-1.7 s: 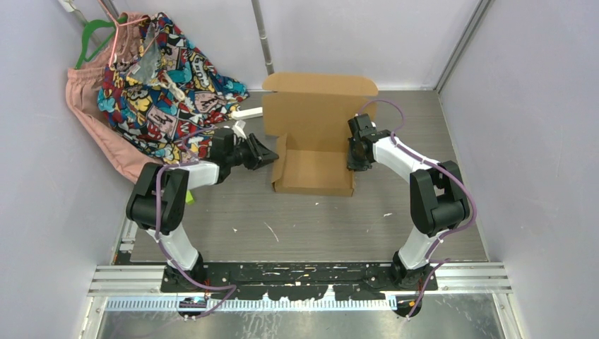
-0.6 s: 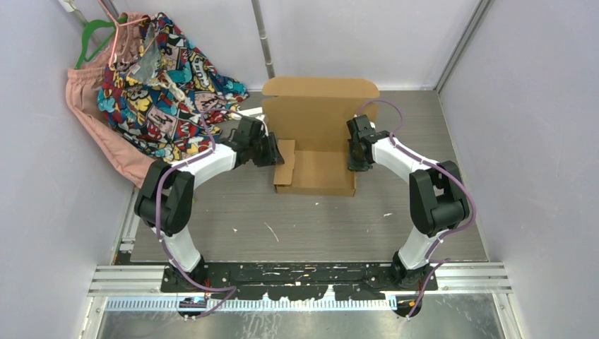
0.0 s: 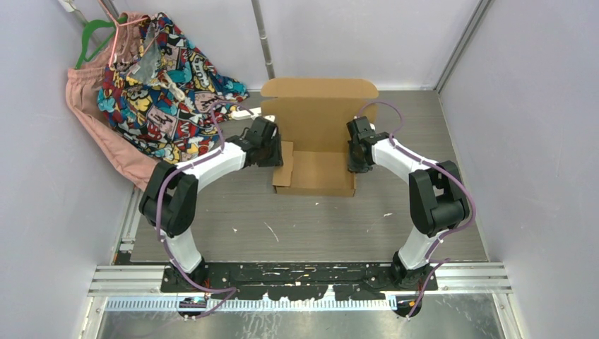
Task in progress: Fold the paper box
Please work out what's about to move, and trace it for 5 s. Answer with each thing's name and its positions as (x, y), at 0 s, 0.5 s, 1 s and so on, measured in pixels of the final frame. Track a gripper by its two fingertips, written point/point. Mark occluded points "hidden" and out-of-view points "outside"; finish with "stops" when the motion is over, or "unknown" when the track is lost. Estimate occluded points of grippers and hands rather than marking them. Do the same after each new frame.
robot's left gripper: (274, 163)/(282, 163) (274, 163)/(281, 163) (276, 168)/(279, 168) (275, 167)/(277, 168) (274, 166)/(277, 167) (275, 167)/(277, 167) (276, 165)/(277, 166) (275, 165)/(276, 165) (269, 164)/(272, 165) (269, 164)/(272, 164) (258, 165)/(269, 168)
robot's right gripper: (352, 171)/(355, 171) (352, 173)/(355, 174) (352, 174)/(355, 174) (351, 175)/(355, 175) (351, 179)/(354, 179) (352, 179)/(355, 179) (352, 180)/(355, 180) (353, 177)/(365, 178) (332, 164)/(345, 164) (323, 180)/(333, 179) (322, 177)/(332, 177)

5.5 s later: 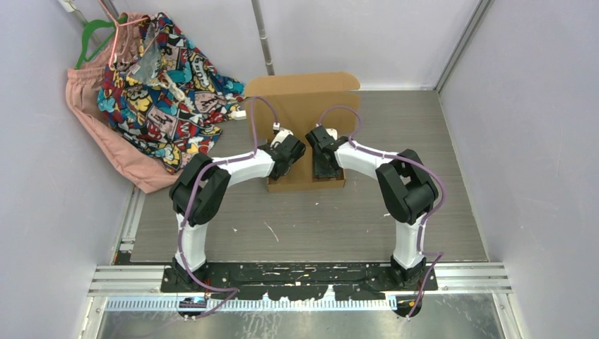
robot's left gripper: (262, 166)/(267, 168) (264, 164)/(268, 165) (261, 164)/(270, 167) (261, 169)/(270, 171) (265, 172)/(268, 172) (260, 168)/(270, 170) (264, 157)/(271, 158) (264, 154)/(268, 155) (262, 150)/(270, 152) (258, 156)/(266, 158) (256, 158)/(267, 160)

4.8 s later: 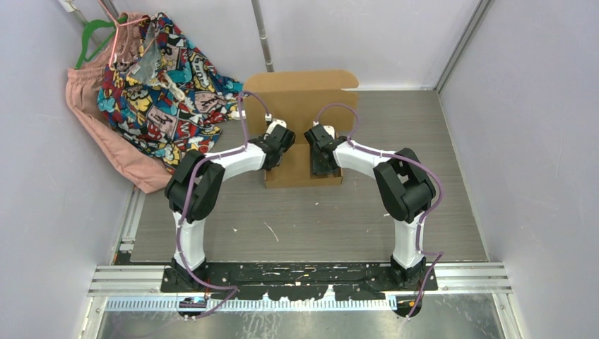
robot's left gripper: (261, 158)/(265, 159) (251, 151)/(269, 155) (240, 138)/(262, 139) (219, 132)/(246, 128) (229, 119)/(253, 118) (233, 112)/(255, 113) (235, 109)/(255, 110) (237, 108)/(255, 109) (239, 103)/(254, 104) (242, 103)/(252, 104) (235, 104)/(256, 105)
robot's right gripper: (318, 173)/(328, 173) (321, 177)/(333, 176) (321, 157)/(339, 158) (357, 126)/(380, 134) (353, 109)/(370, 112) (349, 100)/(365, 100) (349, 97)/(363, 96) (348, 97)/(358, 97) (346, 95)/(355, 94) (344, 98)/(351, 97) (340, 102)/(359, 100)

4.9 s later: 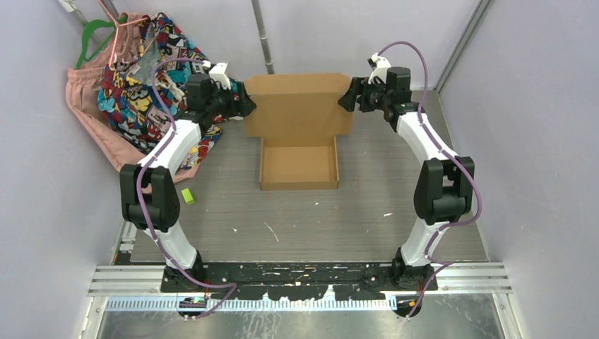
brown cardboard box: (299, 128) (299, 128) (299, 128) (299, 128) (299, 128) (309, 128) (339, 126) (360, 123) (364, 124) (364, 129) (361, 132)
robot's left gripper: (237, 103)/(255, 105) (223, 104)/(246, 101) (230, 153)/(252, 145) (221, 152)/(242, 144) (221, 154)/(243, 147) (220, 156)/(242, 149) (219, 156)/(242, 150) (219, 153)/(241, 147) (214, 131)/(239, 124) (220, 142)/(245, 135) (231, 152)/(255, 146)
robot's right gripper: (339, 102)/(356, 100) (363, 107)/(390, 113) (350, 171)/(375, 176) (329, 157)/(340, 158) (333, 160)/(342, 161) (339, 168)/(343, 169) (370, 173)/(374, 174) (384, 174)/(387, 175) (383, 168)/(385, 169) (375, 178)/(386, 184) (373, 174)/(389, 181)

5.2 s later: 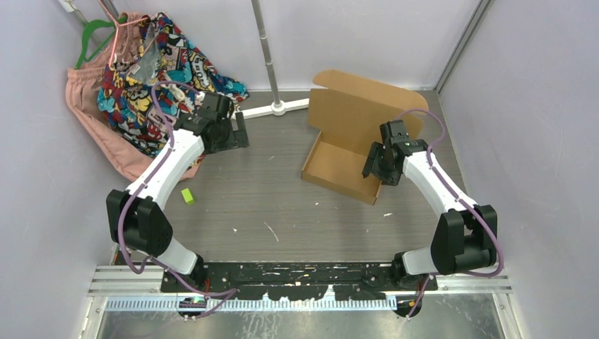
brown cardboard box: (359, 134) (359, 134) (359, 134) (359, 134) (359, 134) (359, 134) (359, 134) (359, 134) (359, 134) (353, 131) (319, 147)
small green block: (187, 196) (187, 196) (187, 196) (189, 195) (220, 175) (287, 146) (328, 157) (347, 163) (352, 165) (343, 162) (320, 176)
robot's left gripper: (216, 150)/(244, 144) (181, 188)/(206, 173) (176, 201)/(198, 185) (181, 200)/(192, 191) (203, 192)/(208, 189) (301, 125)/(306, 125) (329, 151)/(334, 152) (320, 150)/(336, 156) (273, 134)/(289, 138) (247, 143)/(263, 144) (235, 152)/(251, 152)
robot's right gripper: (366, 176)/(382, 182) (350, 181)/(366, 185) (341, 194)/(357, 196) (338, 195)/(352, 197) (339, 192)/(354, 193) (369, 167)/(385, 171) (382, 181)/(398, 187) (380, 176)/(397, 183) (379, 170)/(391, 174) (373, 176)/(377, 177) (349, 183)/(351, 183)

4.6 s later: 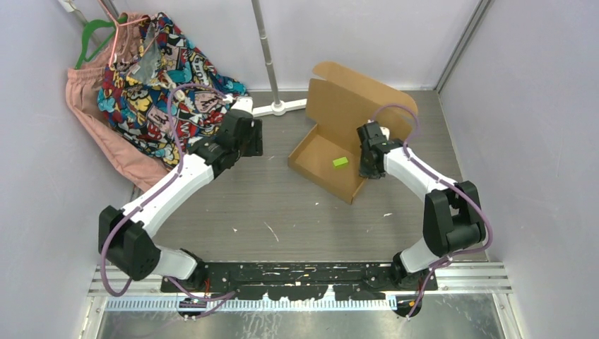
brown cardboard box: (350, 130) (316, 152) (308, 162) stops
small green block: (340, 161) (318, 181) (313, 190) stops
robot's left gripper: (243, 143)/(259, 143) (232, 153)/(248, 153) (226, 150)/(250, 149) (228, 136)/(258, 137) (226, 131)/(253, 133) (233, 135)/(257, 139) (234, 135)/(257, 140) (237, 136)/(256, 140) (241, 139)/(255, 142) (243, 139)/(252, 141) (245, 140)/(249, 141)
robot's right gripper: (366, 176)/(369, 176) (347, 188)/(350, 188) (342, 172)/(371, 170) (351, 143)/(374, 140) (356, 131)/(376, 126) (348, 131)/(364, 123) (351, 130)/(367, 123) (346, 130)/(359, 124) (347, 125)/(357, 120) stops

